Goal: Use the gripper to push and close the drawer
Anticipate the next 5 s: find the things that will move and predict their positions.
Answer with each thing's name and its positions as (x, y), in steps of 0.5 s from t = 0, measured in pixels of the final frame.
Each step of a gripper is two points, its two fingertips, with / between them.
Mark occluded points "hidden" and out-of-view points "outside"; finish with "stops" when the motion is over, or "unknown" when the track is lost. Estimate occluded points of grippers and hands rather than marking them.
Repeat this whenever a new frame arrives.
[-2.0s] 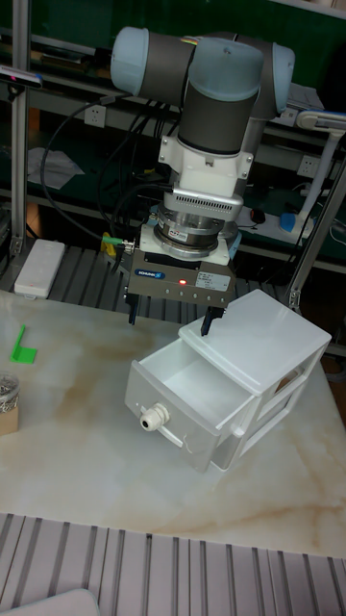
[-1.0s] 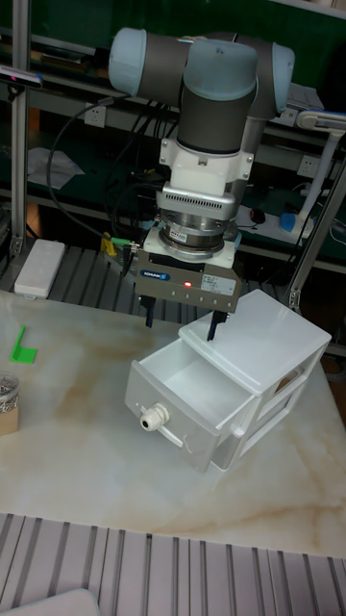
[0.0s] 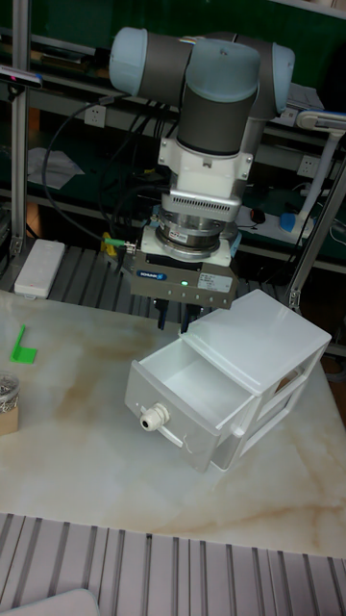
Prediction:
gripper: (161, 329)/(184, 332) (162, 328)/(172, 330) (144, 330)/(152, 331) (118, 334)/(126, 336) (105, 348)/(114, 348) (100, 376)/(108, 376) (106, 387)/(114, 386) (113, 395)/(122, 393) (115, 400)/(123, 398) stops

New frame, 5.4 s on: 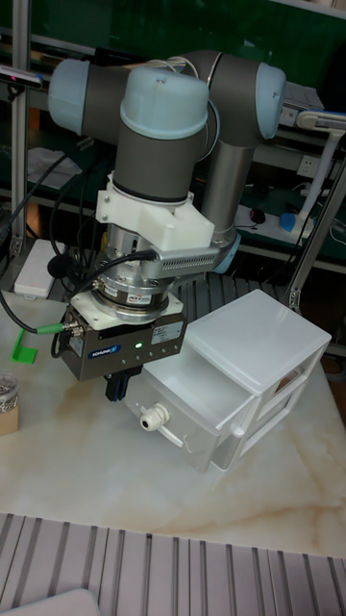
gripper: (112, 401)/(120, 399) (109, 396)/(117, 394) (105, 390)/(114, 389) (104, 384)/(112, 383) (105, 389)/(113, 387) (107, 401)/(115, 399) (109, 412)/(117, 410) (115, 413)/(123, 410) (125, 405)/(132, 403) (132, 402)/(139, 399) (134, 395)/(141, 393)

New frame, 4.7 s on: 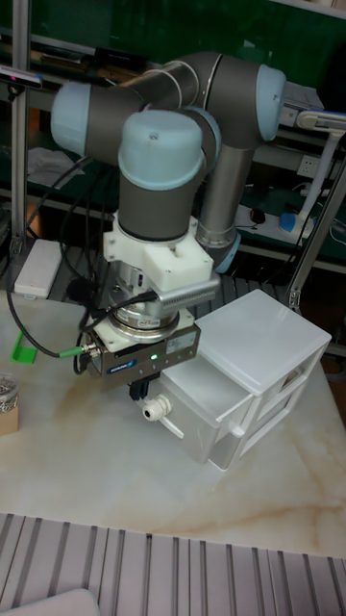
translucent plastic drawer with white knob: (211, 384) (211, 384) (212, 383) (214, 382) (217, 380) (223, 376) (229, 372) (234, 368) (239, 365) (243, 363) (246, 361)
gripper: (135, 400)/(142, 398) (133, 390)/(141, 388) (134, 384)/(141, 381) (144, 386)/(151, 383) (153, 386)/(160, 384) (158, 383)/(166, 381) (164, 379)/(171, 378) (170, 377)/(177, 375) (174, 375)/(181, 373) (178, 372)/(185, 371) (182, 371)/(189, 370)

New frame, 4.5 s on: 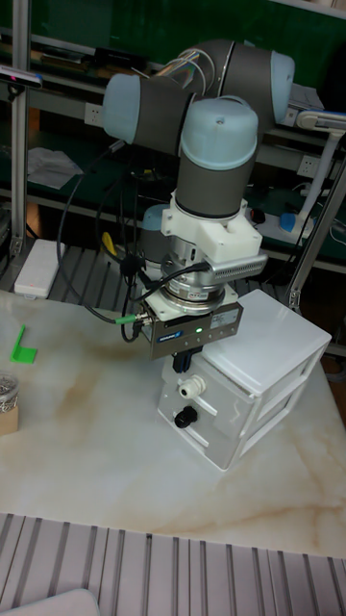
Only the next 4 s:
translucent plastic drawer with white knob: (243, 363) (246, 361) (249, 359) stops
gripper: (178, 372)/(185, 371) (182, 371)/(189, 370) (186, 370)/(193, 369) (184, 368)/(191, 367) (167, 366)/(175, 364) (143, 363)/(150, 361) (130, 365)/(138, 363) (125, 370)/(133, 368) (120, 375)/(128, 373)

